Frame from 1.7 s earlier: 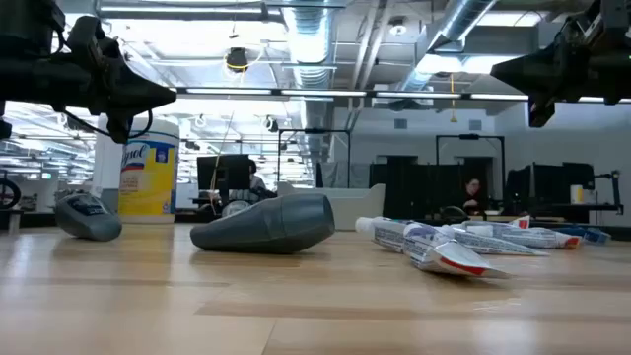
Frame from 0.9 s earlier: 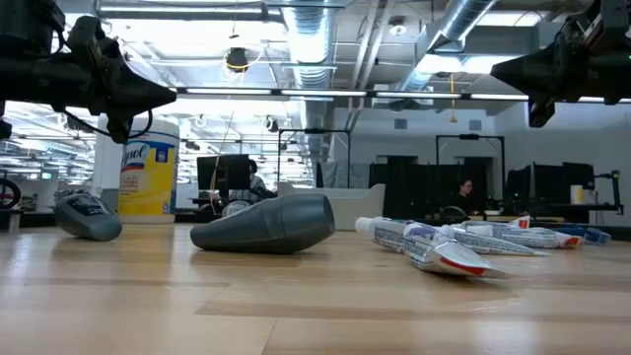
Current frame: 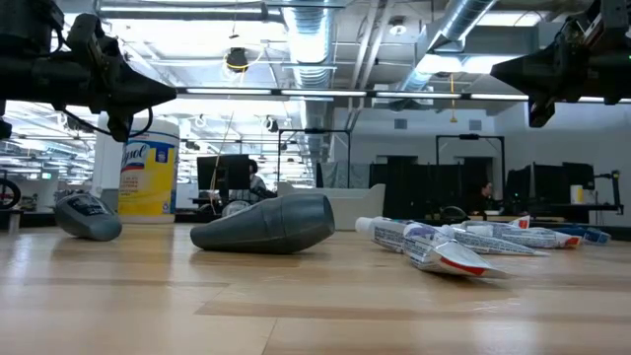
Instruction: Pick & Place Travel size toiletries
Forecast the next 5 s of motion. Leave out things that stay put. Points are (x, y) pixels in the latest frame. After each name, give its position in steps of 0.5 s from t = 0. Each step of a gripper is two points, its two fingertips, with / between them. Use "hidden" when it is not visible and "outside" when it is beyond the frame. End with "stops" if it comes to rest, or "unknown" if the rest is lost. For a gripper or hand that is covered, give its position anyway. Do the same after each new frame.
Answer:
robot's left gripper: (175, 92)/(175, 91) (175, 90)/(175, 90) (173, 60)/(173, 59) outside outside (184, 69)/(175, 53) (178, 127)/(141, 100) (151, 171)/(113, 158) (146, 189)/(104, 175) (118, 239)/(68, 236) (114, 240)/(88, 243)
robot's right gripper: (490, 73)/(490, 73) (490, 74)/(490, 74) (489, 75)/(489, 75) (489, 72)/(489, 72) (489, 75)/(489, 75) (489, 79)/(489, 79) (489, 80)/(489, 80) (488, 88)/(488, 88) stops

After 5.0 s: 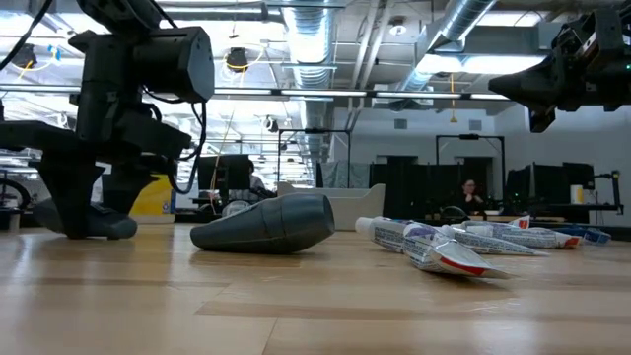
robot's left gripper: (114, 240)/(88, 243) (149, 180)/(143, 173) (88, 41)/(99, 0) outside outside outside outside outside outside (263, 31)/outside (320, 141)/(324, 112)

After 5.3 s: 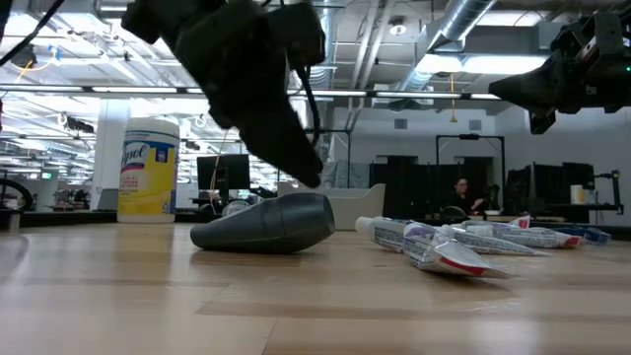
gray travel bottle: (265, 225) (262, 225) (242, 217) hidden hidden hidden hidden hidden hidden hidden hidden
robot's left gripper: (316, 186)/(320, 169) (304, 244)/(305, 245) (291, 230)/(296, 225) (206, 8)/outside outside outside outside outside outside outside outside

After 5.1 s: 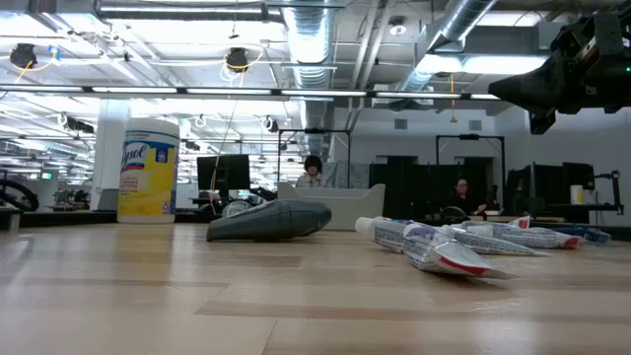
gray travel bottle: (270, 221) (270, 221) (270, 221) (270, 221) (251, 189) (227, 149) hidden hidden hidden hidden hidden
robot's left gripper: outside outside (285, 166)/(310, 146) (279, 232)/(300, 231) (280, 234)/(294, 234) (239, 169)/(258, 153) outside outside outside outside outside

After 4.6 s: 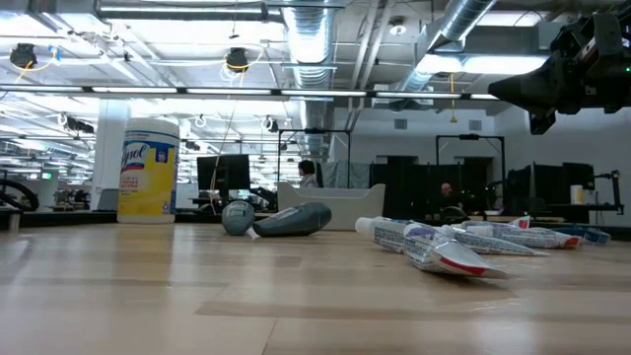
gray travel bottle with label: (238, 218) (238, 218) (238, 218) (238, 218) (238, 218) (238, 218) (235, 218) (232, 218) (228, 218) (214, 126) (93, 42)
robot's left gripper: outside outside outside outside (242, 110)/(268, 87) (233, 194)/(265, 183) (227, 202)/(259, 194) (222, 232)/(256, 225) (224, 228)/(250, 223) (218, 142)/(242, 124) (53, 32)/outside

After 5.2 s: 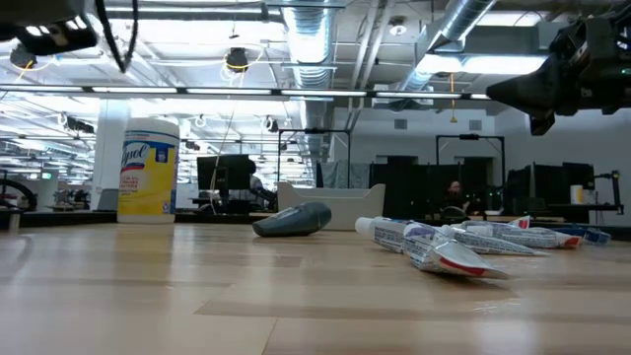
gray travel bottle with label: (47, 25) (30, 20) hidden hidden hidden hidden hidden hidden hidden hidden hidden
gray travel bottle with label: (293, 220) (293, 220) (293, 220) (293, 220) (293, 220) (293, 220) (293, 220) (293, 220) (292, 220) (295, 221) (297, 182)
robot's left gripper: (5, 35)/outside outside outside outside outside outside (252, 28)/outside (299, 133)/(316, 127) (303, 200)/(323, 201) (303, 229)/(320, 231) (309, 191)/(324, 184)

